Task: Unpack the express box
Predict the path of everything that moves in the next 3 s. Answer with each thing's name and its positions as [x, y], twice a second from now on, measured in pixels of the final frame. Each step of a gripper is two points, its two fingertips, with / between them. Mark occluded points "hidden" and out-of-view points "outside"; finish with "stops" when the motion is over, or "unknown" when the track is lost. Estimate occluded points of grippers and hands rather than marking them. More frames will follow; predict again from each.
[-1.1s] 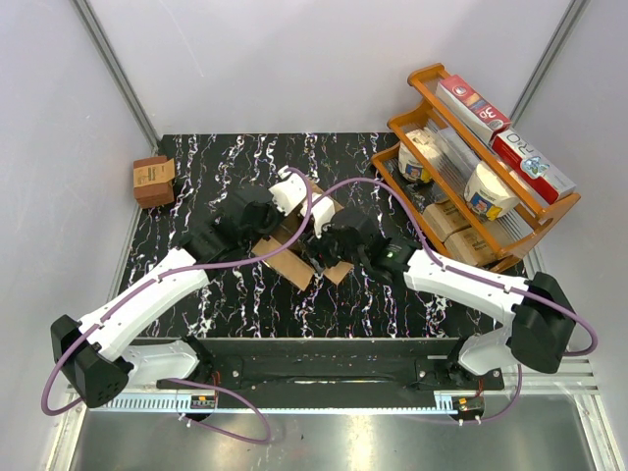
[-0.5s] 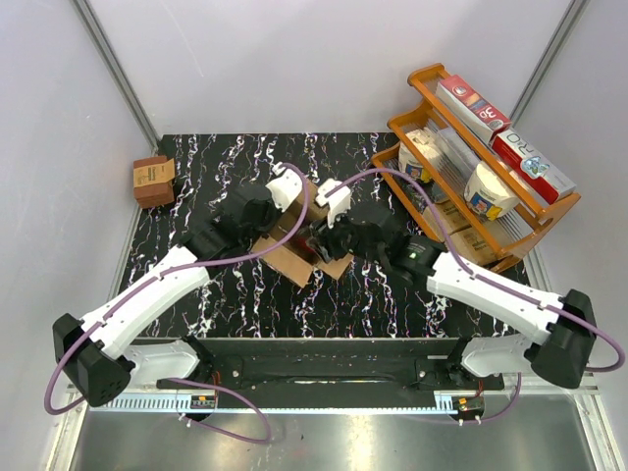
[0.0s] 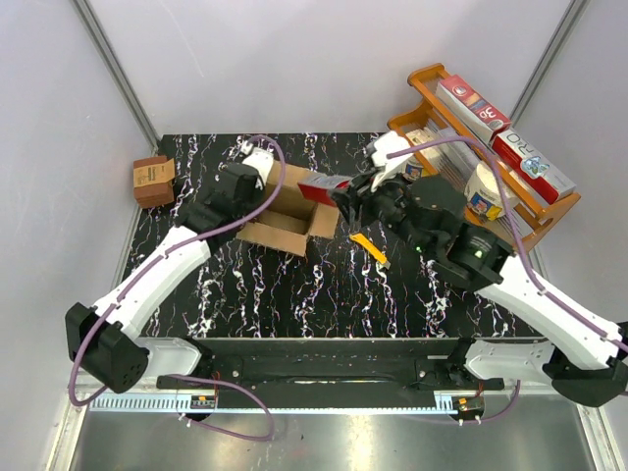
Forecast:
open cardboard express box: [287, 210] [247, 212] [242, 217] stops
red and silver carton: [325, 188] [336, 155] hidden hidden [327, 241] stops
robot's left gripper: [241, 200]/[243, 200] [204, 213]/[206, 212] [201, 221]/[203, 221] [199, 223]/[210, 221] [189, 223]/[218, 218] [169, 220]/[207, 213] [155, 235]/[196, 232]
robot's right gripper: [330, 190]/[348, 178] [338, 157]/[359, 149] [322, 170]/[340, 165] [324, 211]/[341, 207] [331, 244]/[353, 237] [358, 207]/[390, 203] [420, 184]/[459, 182]

